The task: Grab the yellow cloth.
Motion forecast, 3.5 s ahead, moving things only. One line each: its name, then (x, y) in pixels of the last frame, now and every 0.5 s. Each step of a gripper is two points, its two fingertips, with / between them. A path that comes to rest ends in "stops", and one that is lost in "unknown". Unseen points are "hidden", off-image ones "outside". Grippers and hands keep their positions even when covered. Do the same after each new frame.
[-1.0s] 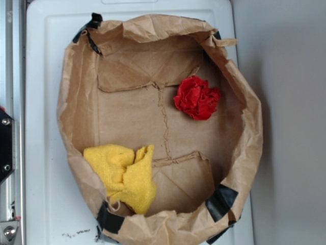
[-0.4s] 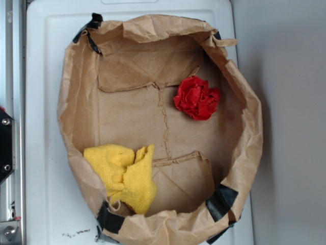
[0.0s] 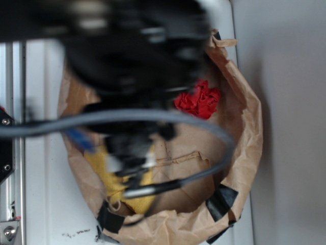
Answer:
yellow cloth: (125, 174) (125, 174) (125, 174) (125, 174) (125, 174) (122, 175) (121, 172) (145, 121)
black robot gripper: (115, 138)/(155, 130) (159, 112)/(197, 107) (154, 124)/(192, 117) (137, 151)/(175, 141) (120, 170)/(158, 171) (114, 172)/(147, 178) (124, 171)/(142, 174) (152, 122)/(164, 124)

